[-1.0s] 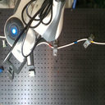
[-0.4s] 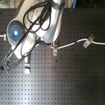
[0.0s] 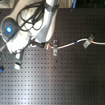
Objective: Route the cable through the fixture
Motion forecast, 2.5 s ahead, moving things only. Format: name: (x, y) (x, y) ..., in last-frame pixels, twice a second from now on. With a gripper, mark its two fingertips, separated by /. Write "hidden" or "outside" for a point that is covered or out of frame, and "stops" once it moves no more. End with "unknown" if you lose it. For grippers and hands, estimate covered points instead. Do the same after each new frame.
white cable with colored marks: (51, 46) (51, 46) (50, 46) (50, 45) (49, 45) (49, 44)
robot's right gripper: (31, 41)/(32, 40) (29, 40)/(30, 39) (34, 41)/(35, 40) (34, 33)/(34, 33) (33, 31)/(34, 31) (32, 29)/(33, 29)

